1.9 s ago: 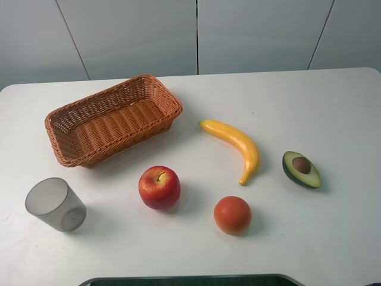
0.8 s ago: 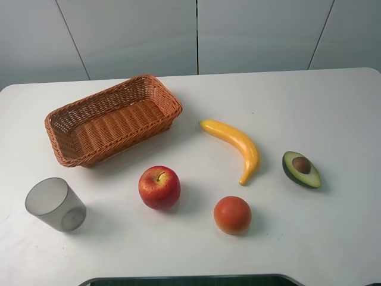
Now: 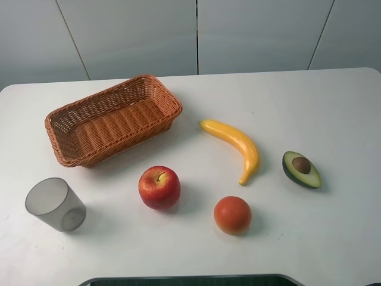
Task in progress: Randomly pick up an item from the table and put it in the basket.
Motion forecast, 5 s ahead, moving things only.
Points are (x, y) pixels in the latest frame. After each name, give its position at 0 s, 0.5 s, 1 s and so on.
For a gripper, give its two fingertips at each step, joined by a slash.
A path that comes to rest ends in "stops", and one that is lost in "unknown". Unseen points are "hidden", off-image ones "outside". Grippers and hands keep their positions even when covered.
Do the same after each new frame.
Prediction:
black robot gripper: outside outside (321, 147)/(313, 135) (224, 167)/(215, 159) (171, 187)/(162, 174) (156, 199)/(158, 181) (149, 200)/(162, 179) (147, 200)/(165, 176) (148, 203)/(167, 175) (148, 203)/(167, 175) (147, 198)/(166, 170)

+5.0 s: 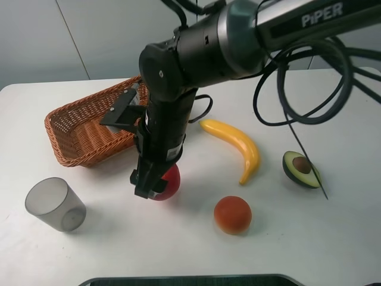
red apple: (160, 180) (138, 133) (132, 103) (128, 86) (127, 90) (126, 95) stops
black robot gripper: (146, 197)/(166, 169) (121, 148)/(142, 123) (119, 118)/(132, 96) (118, 103)/(126, 81) (122, 104)/(123, 83) (129, 100)/(119, 87) (198, 103)/(210, 95) (291, 107)/(339, 104) outside outside outside

